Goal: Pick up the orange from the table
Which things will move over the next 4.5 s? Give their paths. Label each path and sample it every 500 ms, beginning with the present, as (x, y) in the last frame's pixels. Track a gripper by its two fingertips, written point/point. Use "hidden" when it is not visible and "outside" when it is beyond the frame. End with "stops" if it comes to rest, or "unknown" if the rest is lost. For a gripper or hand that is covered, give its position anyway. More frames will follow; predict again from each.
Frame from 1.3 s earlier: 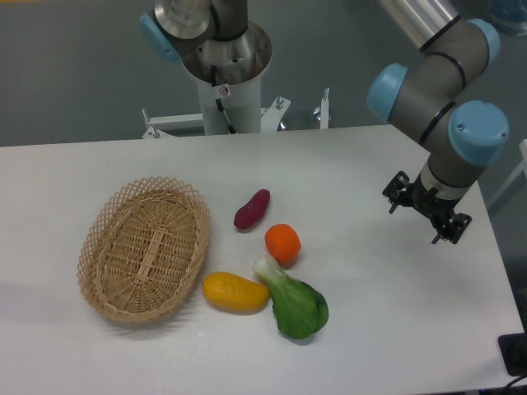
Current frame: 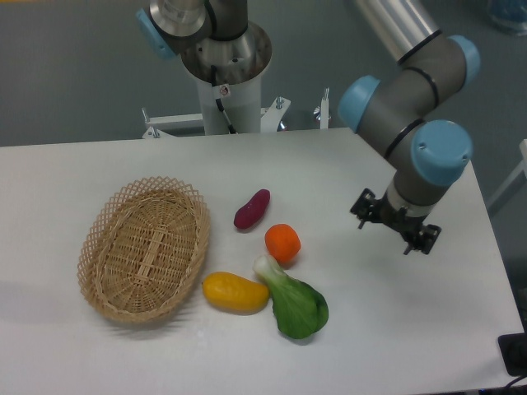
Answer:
orange: (282, 243) (282, 243) (282, 243) (282, 243) (281, 243) (280, 243) (299, 245) (324, 247) (369, 242) (394, 241)
gripper: (409, 249)/(367, 225) (359, 240)/(318, 220) (330, 238)/(291, 218) (309, 241)/(272, 221) (302, 251)/(265, 232) (292, 247)/(269, 235) (297, 246)/(276, 235) (340, 249)/(316, 241) (386, 242)/(360, 233) (409, 245)/(382, 233)

